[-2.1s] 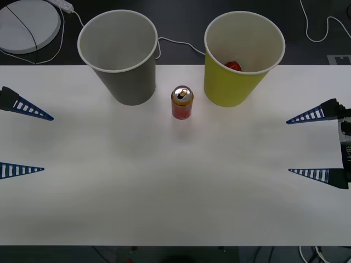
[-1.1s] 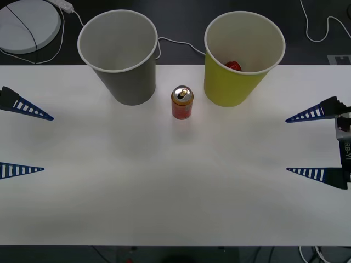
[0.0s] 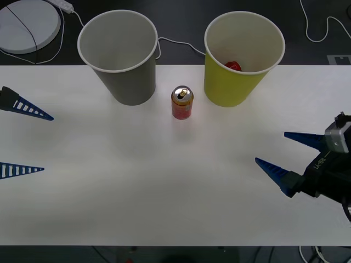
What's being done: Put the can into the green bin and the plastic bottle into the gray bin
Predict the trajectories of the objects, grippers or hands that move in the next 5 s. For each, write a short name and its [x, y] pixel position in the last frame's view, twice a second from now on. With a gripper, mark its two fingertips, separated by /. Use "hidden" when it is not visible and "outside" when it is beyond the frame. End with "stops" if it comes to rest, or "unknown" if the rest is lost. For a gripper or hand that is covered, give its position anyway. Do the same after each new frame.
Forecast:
robot's right gripper: [258, 160]/[284, 136] [247, 155]/[276, 137] [228, 153]/[255, 135] [212, 151]/[239, 132] [194, 144]/[219, 126] [178, 135]/[204, 117] [170, 126]/[196, 110] [163, 117]/[190, 102] [158, 112]/[184, 98] [160, 109]/[182, 97] [168, 104]/[174, 101]

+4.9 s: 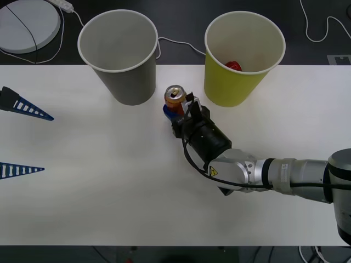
orange-red soda can: [176, 102] [177, 105] [188, 121] [217, 134] [256, 120] [295, 106] [315, 89] [305, 65] [294, 42] [277, 28] [252, 24]
robot's right gripper: [168, 104]/[174, 101] [168, 107]/[174, 103] [177, 124]/[182, 118] [205, 140]/[209, 133] [237, 136]/[240, 128] [276, 120]/[280, 113] [319, 99]/[324, 92] [317, 73]/[321, 67] [291, 47]/[296, 41] [259, 40]/[265, 35] [241, 35]/[247, 30]

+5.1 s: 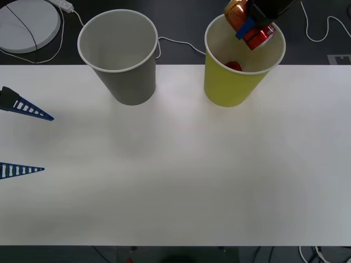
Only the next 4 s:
orange-red soda can: [249, 23] [244, 59] [245, 70] stops
robot's right gripper: [240, 35]/[247, 29] [232, 43]/[254, 19] [256, 45]/[274, 20] [285, 55]/[295, 27] [320, 85]/[320, 47] [335, 121]/[328, 78] [337, 148]/[330, 102] [330, 169]/[325, 123] [322, 178]/[318, 132]

